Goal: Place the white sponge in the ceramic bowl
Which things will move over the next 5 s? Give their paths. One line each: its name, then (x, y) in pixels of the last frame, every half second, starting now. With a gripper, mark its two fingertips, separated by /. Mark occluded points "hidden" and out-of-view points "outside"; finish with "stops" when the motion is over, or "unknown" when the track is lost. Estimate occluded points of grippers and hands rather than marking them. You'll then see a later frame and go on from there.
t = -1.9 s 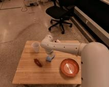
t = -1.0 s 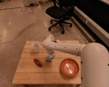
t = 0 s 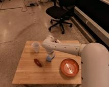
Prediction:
blue sponge: (50, 58) (50, 58) (50, 58) (50, 58) (50, 58) (50, 58) (50, 58) (51, 57) (52, 57) (53, 57) (54, 56)
robot's right gripper: (51, 57)/(48, 53) (52, 56)/(49, 52) (51, 58)/(47, 53) (52, 59)/(46, 52) (52, 59)/(45, 51) (51, 60)/(44, 52) (51, 60)/(44, 53) (50, 60)/(45, 55) (48, 58)/(47, 57) (49, 58)/(46, 54) (51, 57)/(47, 54)

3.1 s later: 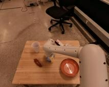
blue sponge: (50, 58) (51, 57) (52, 57) (53, 57) (54, 56) (55, 56) (57, 56) (58, 55) (59, 55) (60, 55) (61, 54)
robot's right gripper: (51, 61)/(44, 54) (50, 59)/(46, 56) (49, 58)/(47, 56) (50, 57)/(47, 54) (50, 57)/(47, 54) (52, 56)/(48, 53) (55, 57)/(51, 53) (54, 54)/(50, 51) (58, 54)/(54, 50) (60, 55)/(56, 51) (61, 56)/(57, 52)

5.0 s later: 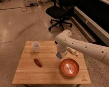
blue sponge: (61, 54) (62, 55) (63, 56) (64, 57) (65, 58) (66, 59) (67, 59) (68, 60) (69, 61) (70, 62) (71, 63)
robot's right gripper: (61, 56)/(57, 52) (63, 56)/(59, 52) (66, 59)/(62, 55) (67, 59)/(63, 55) (67, 60)/(63, 56) (69, 62)/(65, 57) (69, 63)/(66, 58) (69, 63)/(66, 59) (72, 63)/(68, 59) (71, 64)/(67, 59) (70, 64)/(66, 60)

